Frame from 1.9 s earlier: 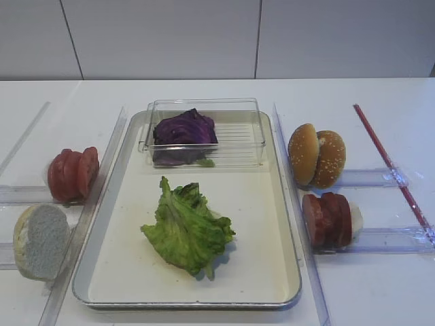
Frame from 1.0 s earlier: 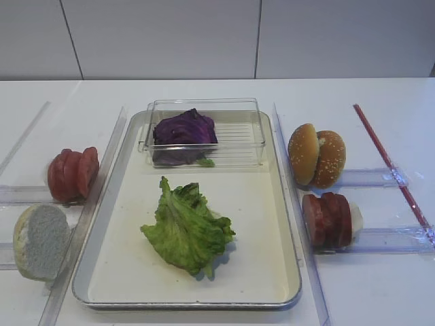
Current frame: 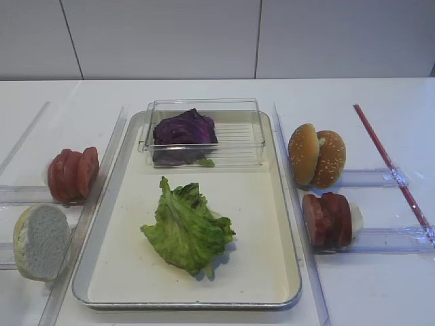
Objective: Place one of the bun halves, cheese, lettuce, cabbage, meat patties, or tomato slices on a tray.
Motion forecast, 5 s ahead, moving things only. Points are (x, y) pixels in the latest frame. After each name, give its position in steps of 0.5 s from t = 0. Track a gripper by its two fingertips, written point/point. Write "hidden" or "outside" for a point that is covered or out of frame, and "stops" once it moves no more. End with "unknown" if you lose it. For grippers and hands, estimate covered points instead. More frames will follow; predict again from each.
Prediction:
black robot gripper: outside outside outside outside (72, 143)/(122, 144) (79, 155)/(128, 157) (80, 167)/(129, 168) (76, 173)/(124, 174) (73, 179)/(120, 180) (76, 180)/(109, 180) (79, 180)/(96, 180)

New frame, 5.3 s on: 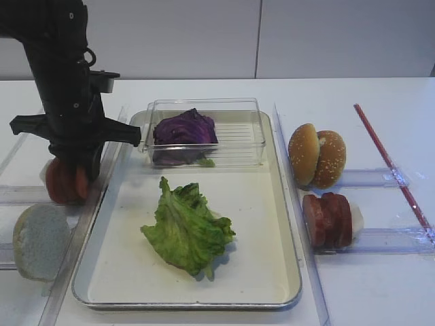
red tomato slice: (84, 175) (83, 171) (78, 156) (72, 139) (65, 121) (58, 127) (80, 157) (131, 167) (174, 173) (181, 173) (175, 168)
black robot gripper: (80, 180)/(93, 180) (78, 177)/(92, 177) (73, 161)/(86, 161) (67, 143)/(79, 143) (61, 124)/(72, 124) (54, 132)/(66, 132) (78, 163)/(90, 162) (130, 175)/(142, 172) (174, 180)/(185, 177) (182, 180)/(192, 174) (177, 175)/(186, 167)

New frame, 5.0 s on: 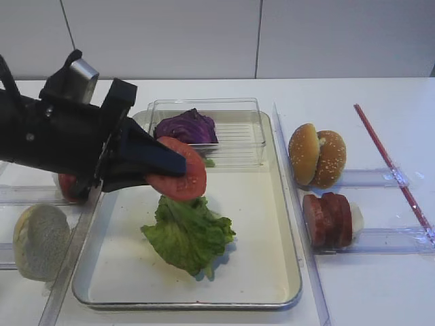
red tomato slice: (175, 168) (193, 175) (189, 186) (188, 196) (190, 205) (190, 216) (190, 217) (191, 218) (190, 219) (186, 221) (186, 221)
black robot gripper: (177, 175)/(186, 167) (194, 180)/(202, 173) (191, 191)/(199, 184) (189, 201)/(197, 193) (190, 211)/(198, 203) (190, 222)/(198, 215) (187, 222)/(203, 208) (183, 221)/(207, 200) (178, 221)/(208, 195) (161, 213)/(192, 195) (148, 191)/(180, 178)

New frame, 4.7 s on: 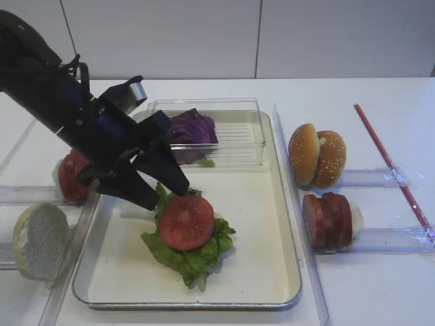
black robot gripper: (154, 206)/(186, 190) (143, 179)/(174, 168) (95, 146)/(130, 146) (31, 121)/(73, 128) (18, 105)/(60, 111) (0, 54)/(22, 59) outside outside outside outside outside

